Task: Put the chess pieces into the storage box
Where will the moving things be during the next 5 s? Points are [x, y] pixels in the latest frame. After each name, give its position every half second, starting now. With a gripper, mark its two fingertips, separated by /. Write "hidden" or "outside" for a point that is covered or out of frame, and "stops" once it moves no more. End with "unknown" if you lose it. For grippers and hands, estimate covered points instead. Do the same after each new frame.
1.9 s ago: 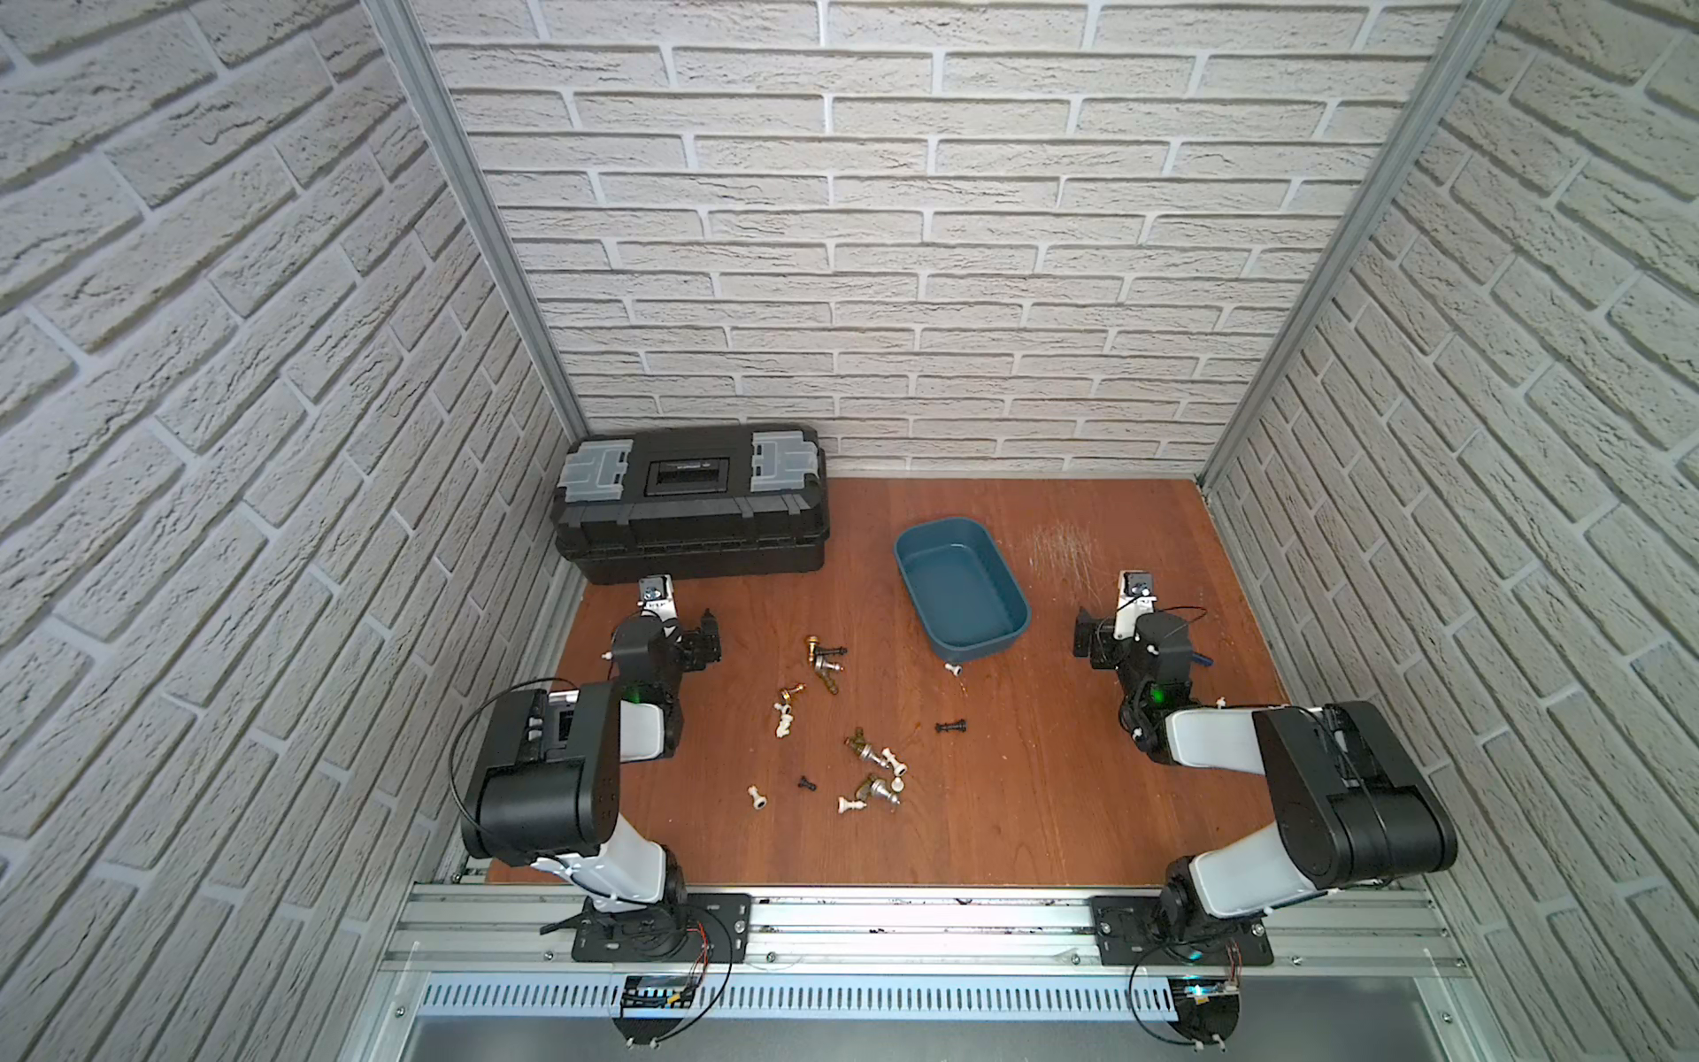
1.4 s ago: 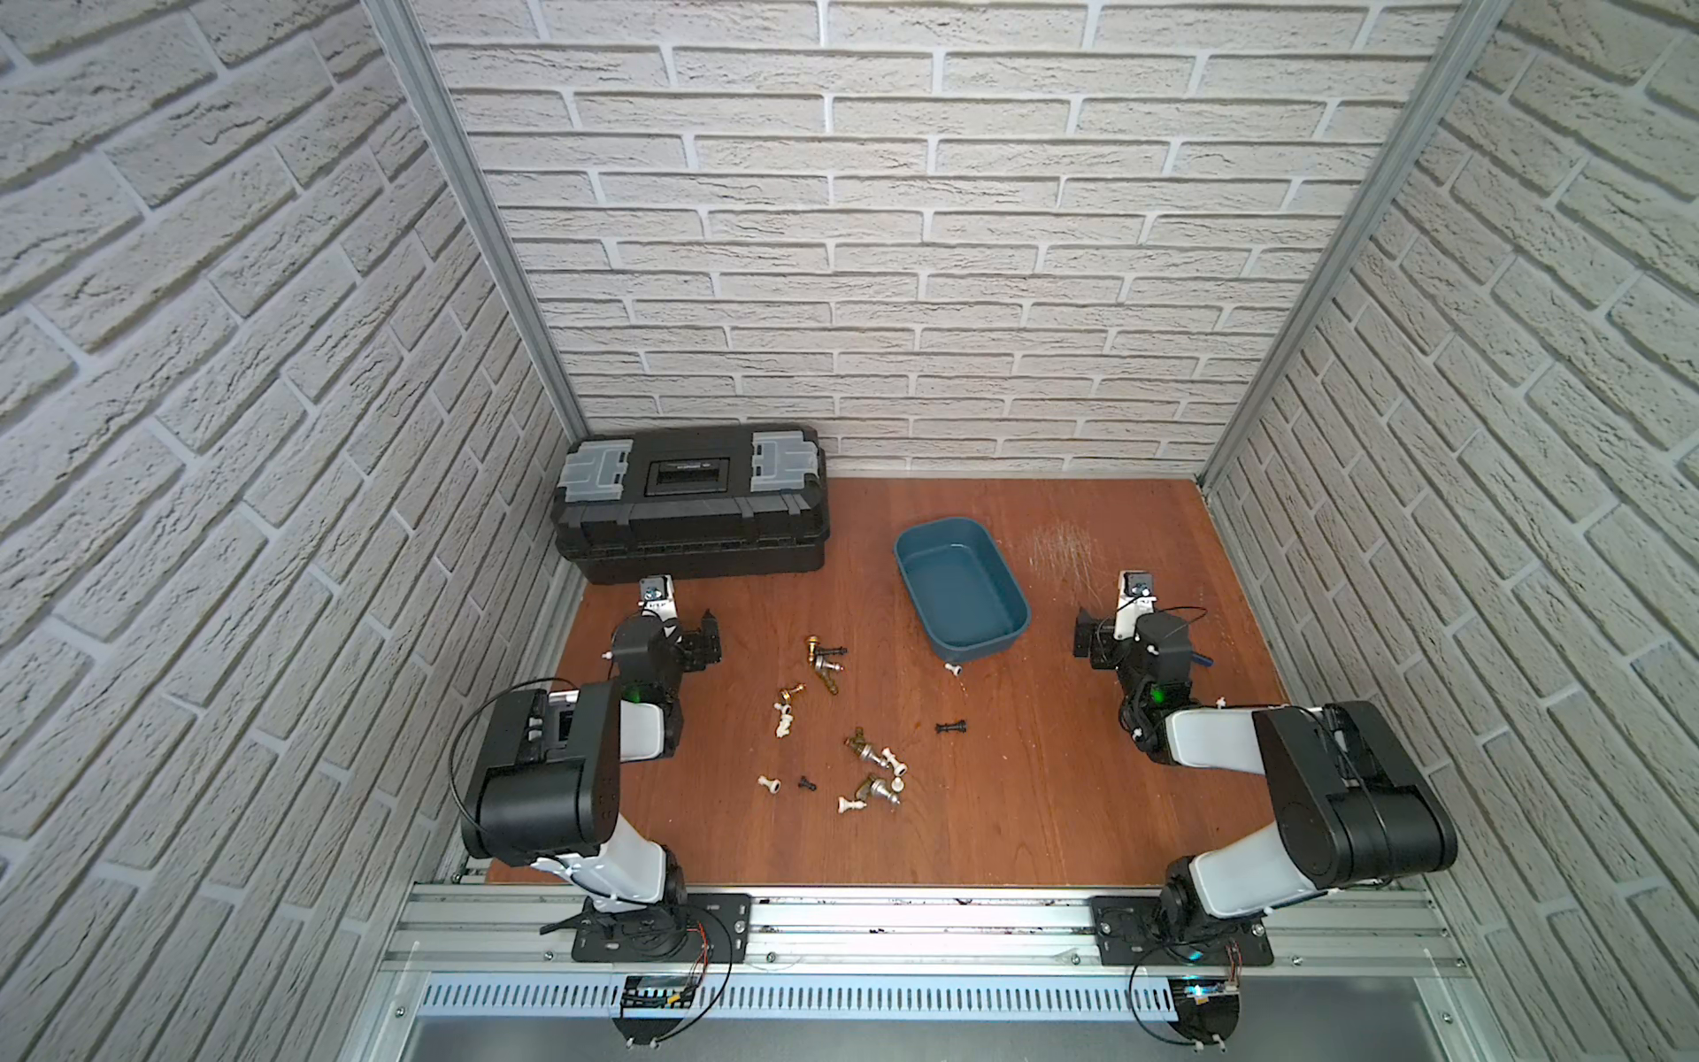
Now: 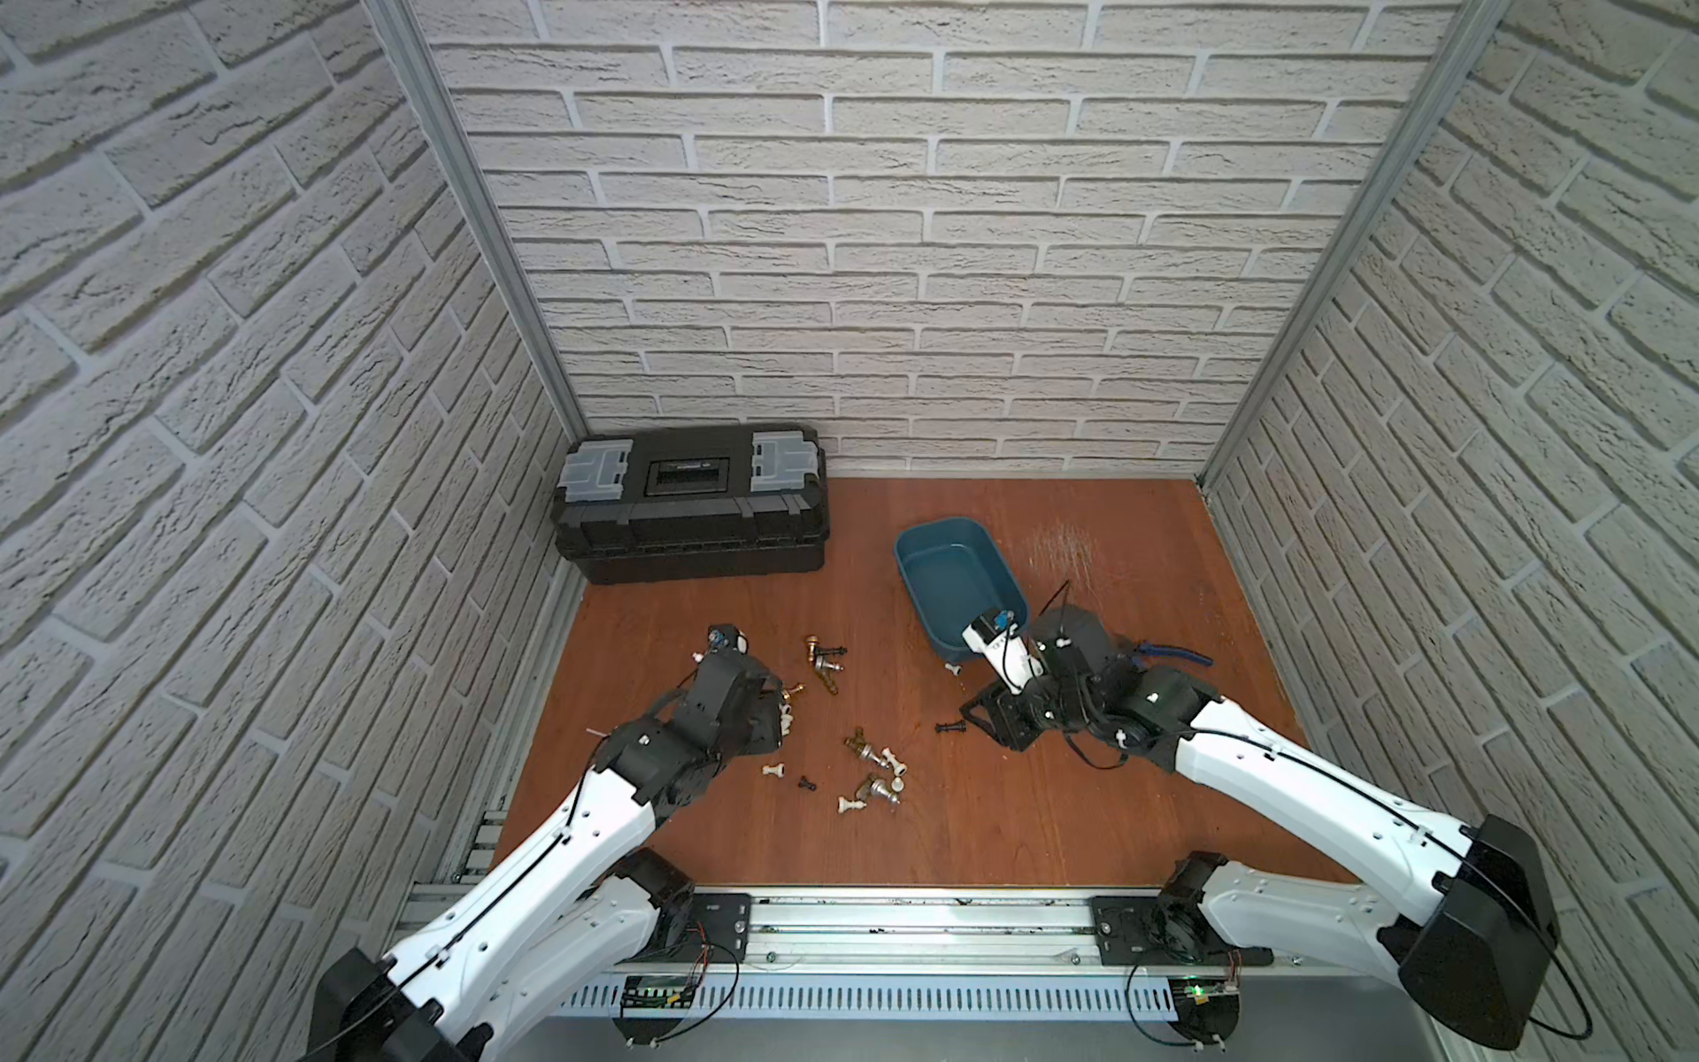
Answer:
black chess piece: [950, 727] [950, 727] hidden hidden hidden hidden hidden [948, 611] [948, 611] [948, 611] hidden
robot's left gripper: [735, 716]/[775, 707] [744, 742]/[782, 728] [755, 742]/[793, 729] [756, 739]/[794, 725] [752, 718]/[792, 704] [760, 702]/[802, 690] [770, 708]/[812, 698] [774, 710]/[816, 701] [803, 738]/[836, 733] [852, 762]/[881, 762] [856, 746]/[885, 745]
robot's right gripper: [963, 709]/[981, 694] [954, 734]/[977, 712] [941, 731]/[961, 709] [946, 732]/[956, 721] [944, 721]/[949, 716] [927, 600]/[933, 597] [944, 594]/[950, 591] [955, 602]/[974, 596] [937, 657]/[954, 647] [955, 687]/[972, 680] [938, 677]/[962, 665]

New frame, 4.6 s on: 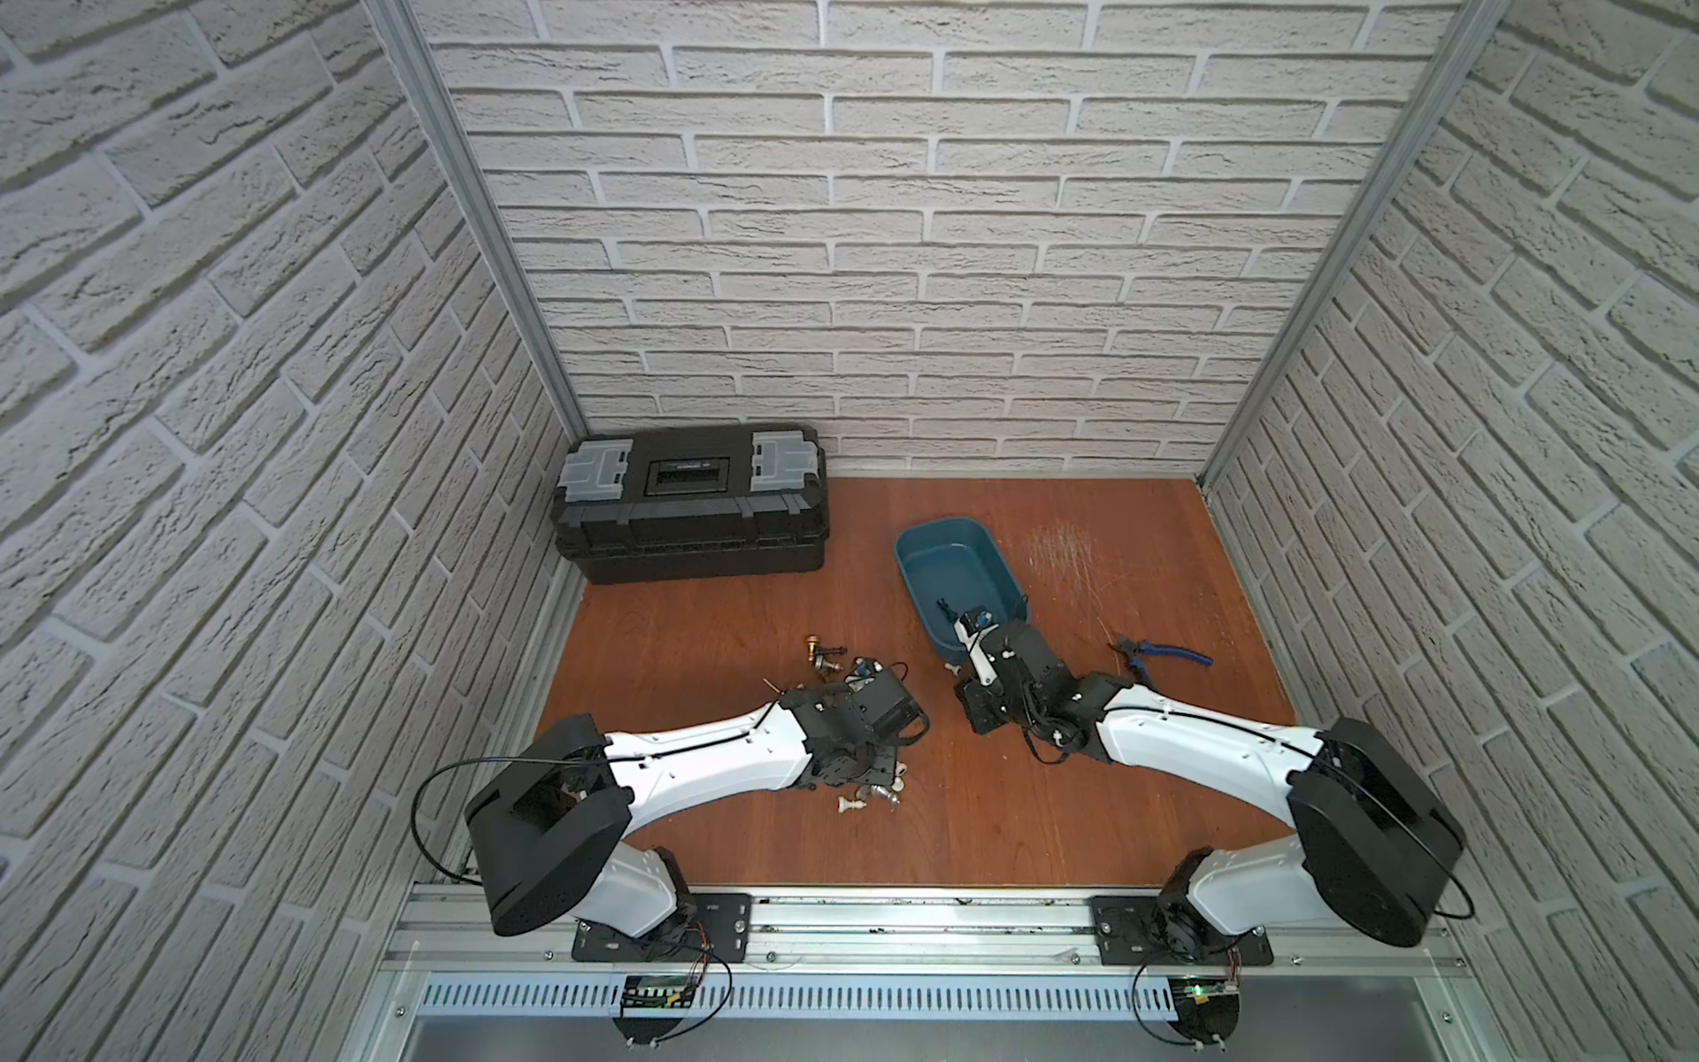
white chess pawn: [953, 666] hidden hidden hidden hidden hidden hidden hidden hidden [972, 603] [972, 603]
robot's left gripper: [856, 759]/[885, 758] [852, 743]/[881, 741] [836, 739]/[867, 736] [832, 742]/[862, 739] [830, 740]/[861, 737] [829, 739]/[860, 736] [824, 729]/[856, 726] [831, 730]/[862, 727] [835, 734]/[864, 731] [842, 736]/[867, 730] [829, 744]/[851, 734]
robot's right gripper: [956, 688]/[974, 680] [935, 669]/[960, 658] [935, 663]/[960, 653] [939, 662]/[954, 656] [941, 671]/[951, 667] [941, 674]/[949, 671] [941, 680]/[949, 678] [949, 583]/[956, 581] [963, 581]/[979, 578] [930, 711]/[941, 704] [916, 783]/[926, 769]

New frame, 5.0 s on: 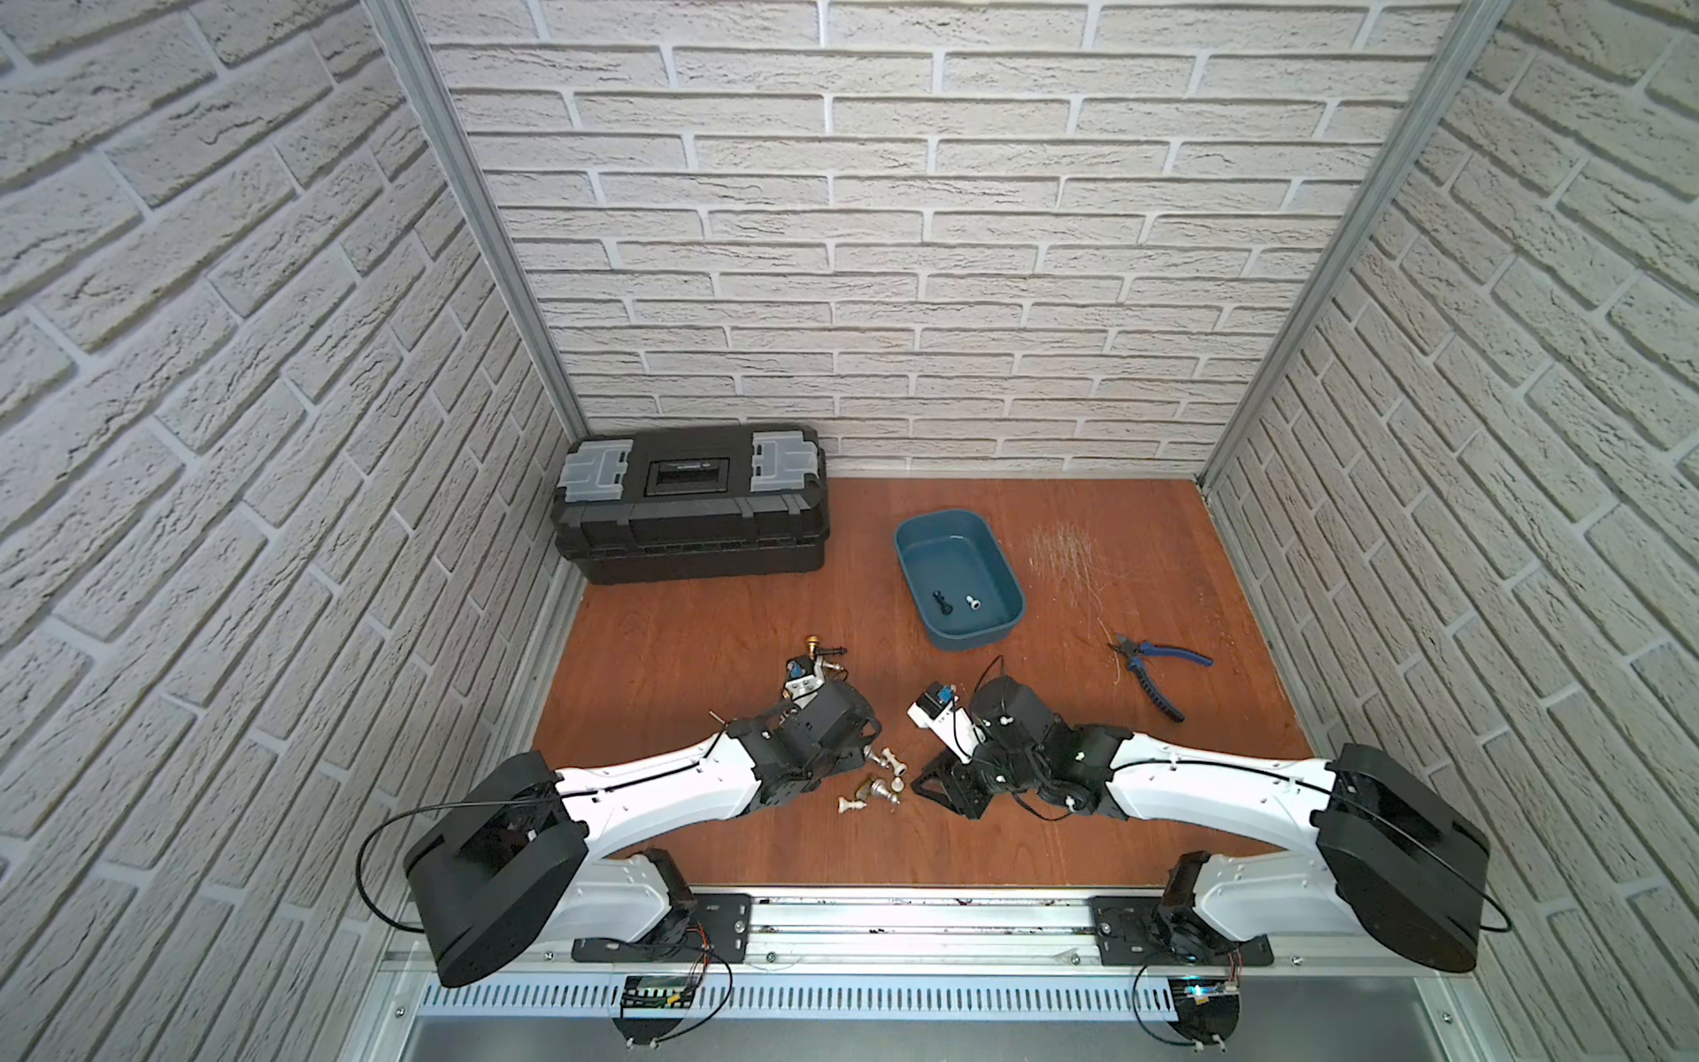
white chess piece: [887, 794] [887, 794] [887, 794] [887, 794] [887, 790] [889, 779] [905, 663] hidden [942, 558] stops
white chess piece: [849, 804] [849, 804] [849, 807] [851, 812] [856, 821] [864, 834] [884, 836] [898, 825] hidden hidden hidden
robot's left gripper: [830, 743]/[852, 733] [841, 750]/[861, 741] [844, 777]/[861, 770] [842, 785]/[859, 779] [847, 783]/[864, 778] [841, 786]/[858, 781] [827, 777]/[847, 771] [817, 772]/[844, 765] [862, 781]/[898, 779] [886, 796]/[926, 796] [890, 809]/[928, 810]
robot's right gripper: [913, 786]/[923, 772] [883, 805]/[892, 789] [887, 804]/[896, 790] [890, 802]/[895, 796] [889, 807]/[894, 800] [885, 789]/[889, 783] [906, 681]/[912, 676] [939, 574]/[946, 572] [969, 570]/[989, 566] [985, 651]/[1004, 647] [973, 656]/[991, 651]

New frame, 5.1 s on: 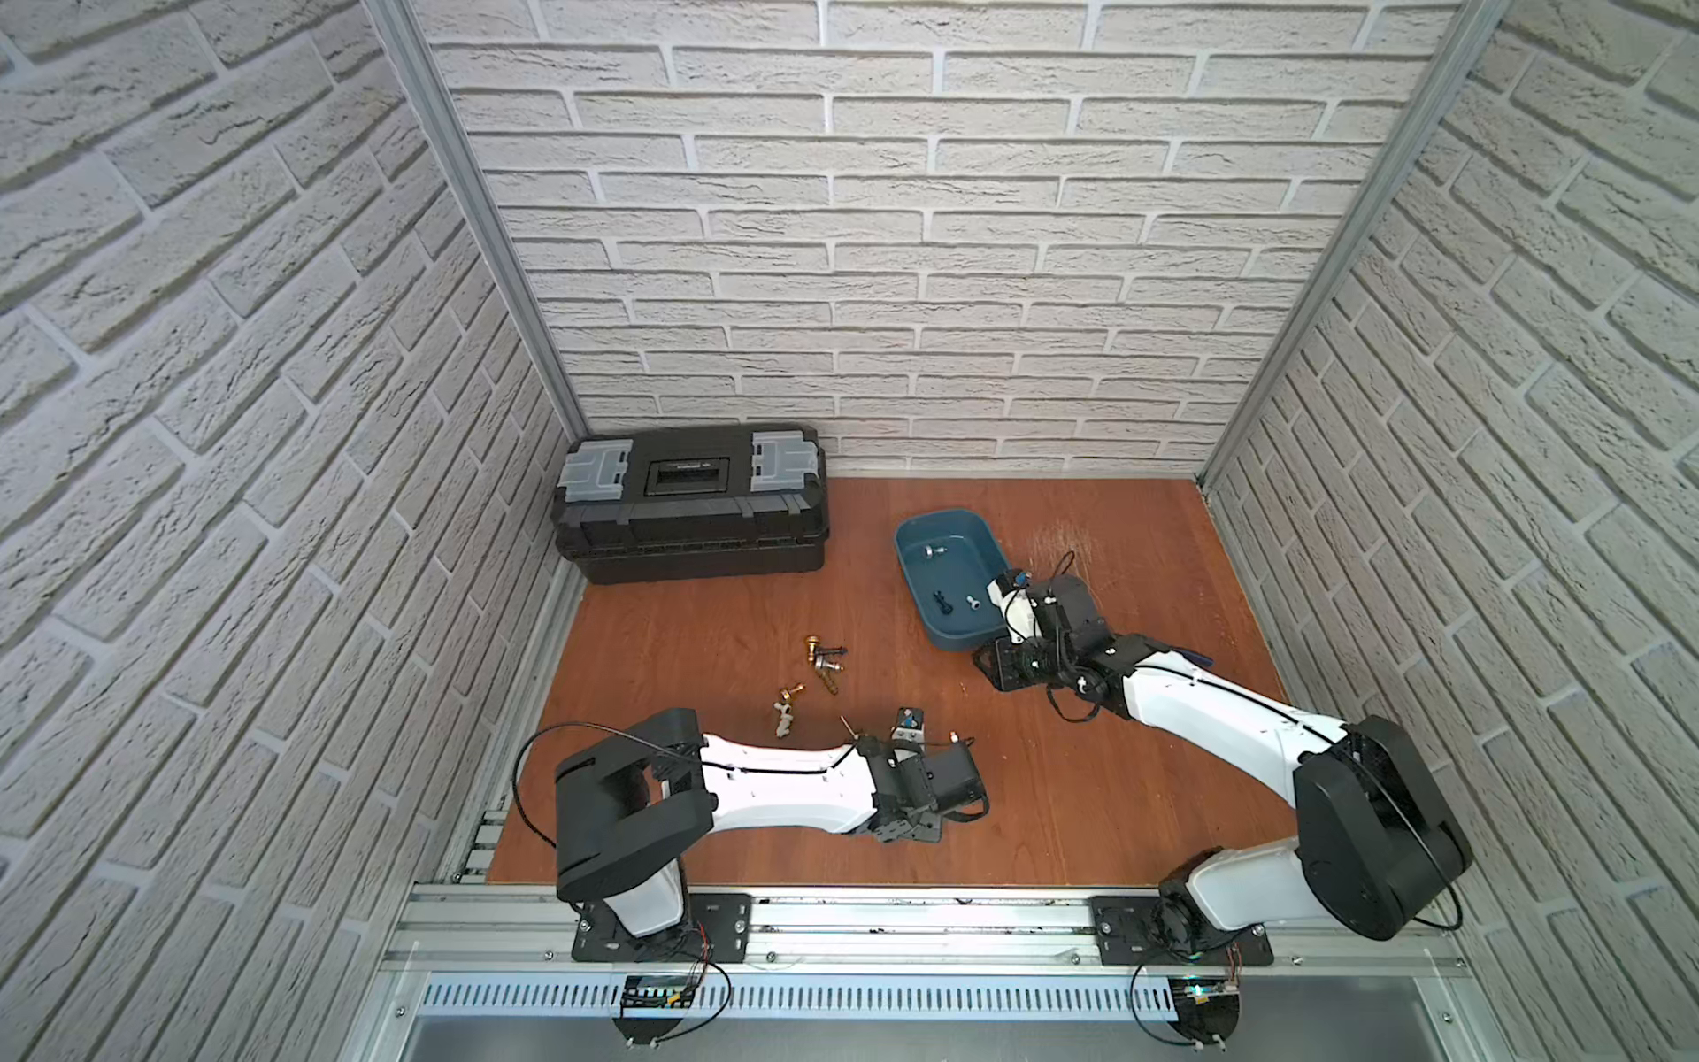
robot's left gripper: [890, 810]/[927, 811] [888, 826]/[928, 829] [889, 830]/[916, 832] [890, 837]/[908, 838] [888, 819]/[902, 820] [909, 599]/[922, 599] [935, 563]/[952, 564] [915, 569]/[942, 571] [838, 715]/[867, 715] [806, 705]/[836, 701] [788, 715]/[819, 710]
robot's right gripper: [973, 656]/[991, 652] [973, 658]/[991, 654] [972, 663]/[990, 659] [971, 662]/[989, 658] [975, 666]/[993, 661] [998, 640]/[1017, 636] [1026, 641]/[1047, 637] [987, 661]/[1004, 654] [916, 760]/[928, 747] [903, 781]/[918, 766] [892, 782]/[904, 770]

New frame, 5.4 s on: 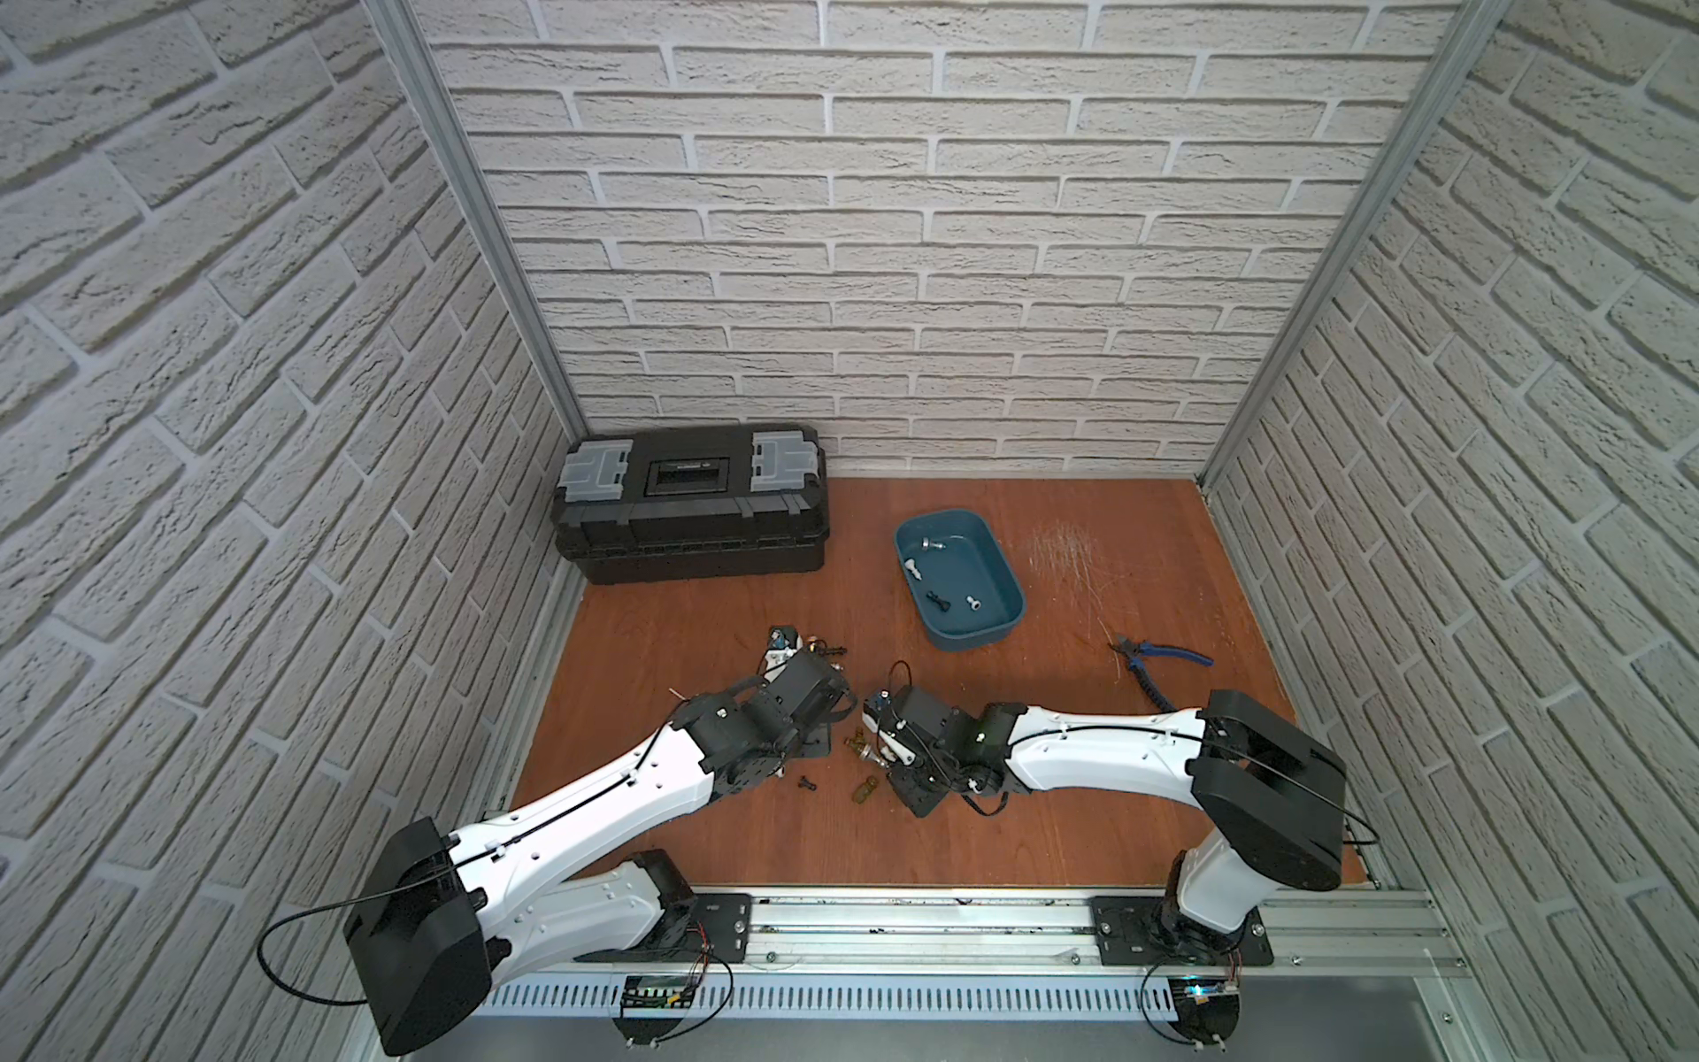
white chess piece: hidden [892, 762] [892, 762] [892, 762] [892, 762] [892, 762] [892, 762] hidden hidden [905, 693] hidden
robot's left gripper: [786, 719]/[817, 713] [786, 721]/[816, 716] [790, 721]/[820, 716] [793, 721]/[827, 717] [807, 726]/[841, 722] [812, 740]/[844, 736] [801, 743]/[834, 739] [800, 744]/[833, 740] [799, 744]/[833, 740] [805, 732]/[838, 732] [810, 729]/[842, 729]
robot's right gripper: [898, 778]/[904, 772] [896, 750]/[900, 746] [925, 604]/[929, 602] [945, 579]/[958, 574] [929, 640]/[944, 631] [918, 745]/[932, 733] [900, 772]/[916, 755] [893, 767]/[904, 755] [899, 761]/[907, 752] [921, 683]/[930, 677] [959, 584]/[969, 582]

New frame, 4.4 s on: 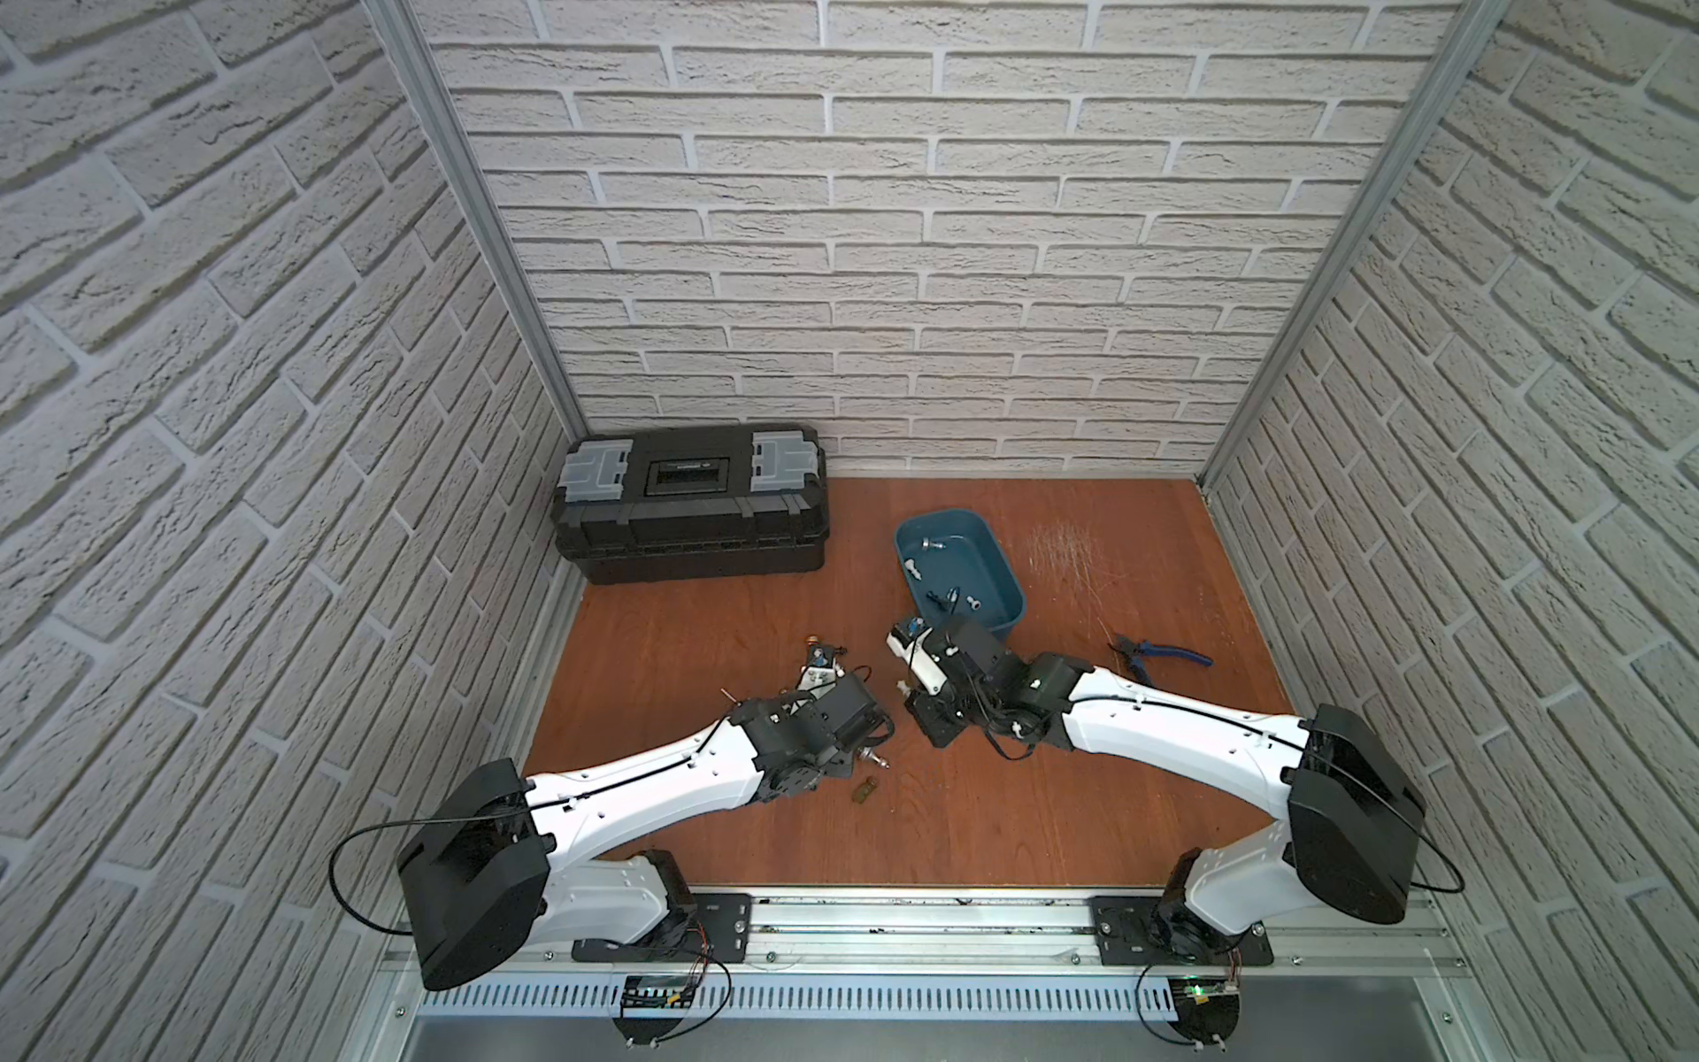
white chess piece: [905, 693] hidden hidden [958, 584] [958, 584] [958, 584] [958, 584] hidden hidden [950, 589] [950, 589]
brown chess piece: [865, 789] [865, 789] [865, 789] [865, 789] hidden hidden hidden hidden hidden hidden [913, 558]
robot's left gripper: [804, 734]/[837, 733] [809, 728]/[842, 728] [811, 731]/[844, 731] [842, 752]/[873, 761] [857, 770]/[885, 782] [874, 791]/[892, 799] [894, 777]/[905, 781] [932, 590]/[943, 591] [928, 574]/[943, 577] [924, 559]/[954, 563] [830, 643]/[863, 645]
robot's right gripper: [911, 699]/[921, 692] [955, 590]/[965, 587] [963, 578]/[978, 574] [981, 584]/[999, 580] [992, 673]/[1007, 667] [993, 677]/[1008, 672] [1003, 678]/[1018, 674] [1026, 669]/[1041, 665] [1026, 670]/[1041, 666] [1009, 683]/[1023, 678] [925, 703]/[936, 693]

